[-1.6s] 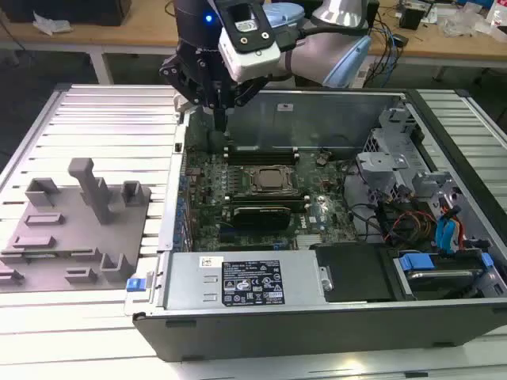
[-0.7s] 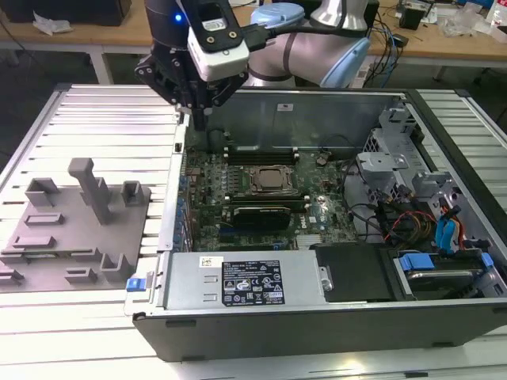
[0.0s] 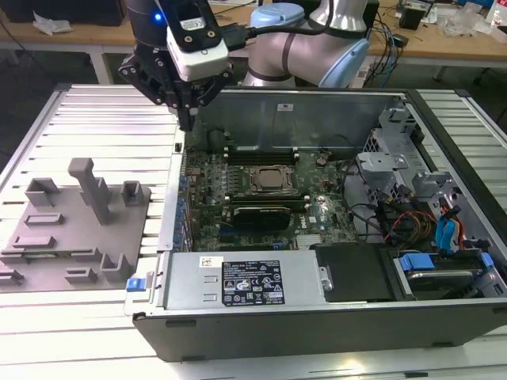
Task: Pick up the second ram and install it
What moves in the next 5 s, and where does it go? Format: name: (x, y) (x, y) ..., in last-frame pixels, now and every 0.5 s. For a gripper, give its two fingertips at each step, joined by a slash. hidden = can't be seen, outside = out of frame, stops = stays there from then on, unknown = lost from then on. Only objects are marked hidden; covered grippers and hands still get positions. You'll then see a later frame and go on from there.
gripper: (178, 132)/(178, 132) (165, 132)/(164, 132) (156, 132)/(155, 132) (148, 132)/(148, 132) (139, 132)/(139, 132) (131, 132)/(130, 132) (123, 132)/(122, 132) (114, 132)/(113, 132) (104, 133)/(104, 133) (96, 133)/(96, 133) (87, 133)/(87, 133)

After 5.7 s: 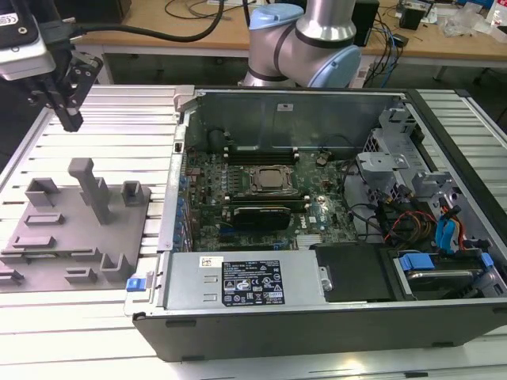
gripper: (67, 133)/(67, 133) (59, 133)/(58, 133) (52, 133)/(51, 133) (43, 133)/(43, 133) (36, 133)/(35, 133) (27, 133)/(26, 133) (17, 133)/(16, 133) (9, 134)/(9, 134) (2, 134)/(1, 134) outside outside

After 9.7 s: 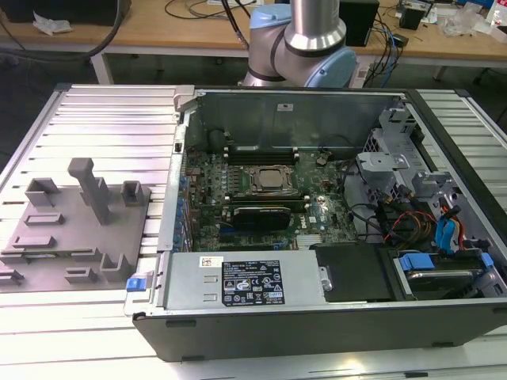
gripper: outside outside (1, 164)/(0, 164) (6, 165)/(5, 165) stops

